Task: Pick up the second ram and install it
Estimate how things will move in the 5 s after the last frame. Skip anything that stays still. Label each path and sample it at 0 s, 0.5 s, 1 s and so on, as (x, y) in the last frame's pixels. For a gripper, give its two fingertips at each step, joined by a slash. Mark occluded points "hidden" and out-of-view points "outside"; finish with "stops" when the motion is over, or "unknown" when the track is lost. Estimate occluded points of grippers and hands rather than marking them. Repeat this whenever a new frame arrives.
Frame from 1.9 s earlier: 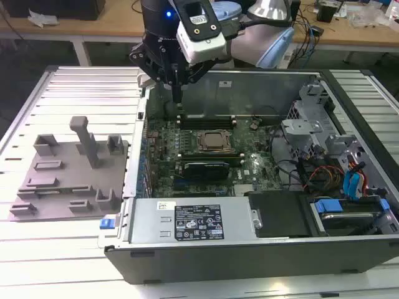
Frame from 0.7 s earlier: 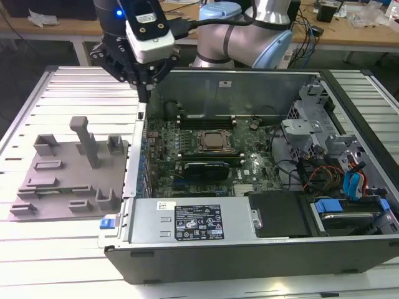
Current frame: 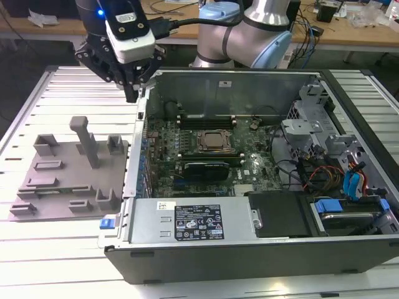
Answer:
gripper: (134, 101)/(134, 101) (120, 100)/(120, 100) (113, 100)/(113, 100) (102, 100)/(102, 100) (94, 100)/(94, 100) (86, 100)/(86, 100) (75, 101)/(75, 101) (65, 101)/(65, 101) (57, 101)/(57, 101) (50, 101)/(50, 101) (40, 105)/(40, 105)

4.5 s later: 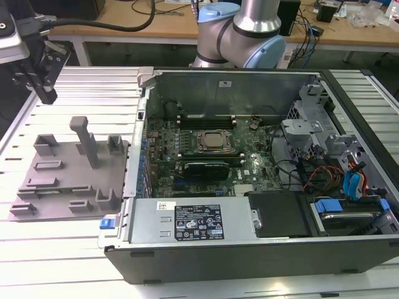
gripper: (50, 101)/(50, 101) (40, 105)/(40, 105) (35, 109)/(35, 109) (34, 113)/(34, 113) stops

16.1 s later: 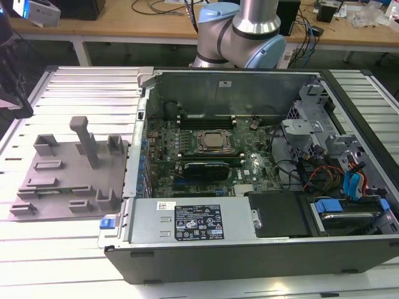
gripper: (25, 115)/(25, 115) (26, 115)/(26, 115) (27, 116)/(27, 116) (27, 116)/(27, 116) (30, 112)/(25, 120) (30, 113)/(25, 120) (32, 116)/(27, 124) (33, 120)/(29, 127) (34, 121)/(30, 129) (35, 123)/(31, 131) (36, 126)/(32, 134)

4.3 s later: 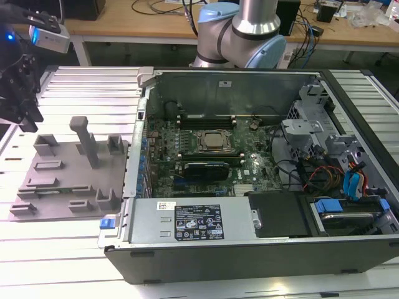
gripper: (35, 122)/(30, 130) (36, 125)/(32, 133) (37, 127)/(33, 135) (38, 129)/(34, 136) (39, 131)/(35, 139) (39, 134)/(35, 141) (40, 136)/(36, 143) (41, 137)/(37, 145) (41, 138)/(37, 146) (42, 140)/(38, 147) (43, 142)/(39, 149)

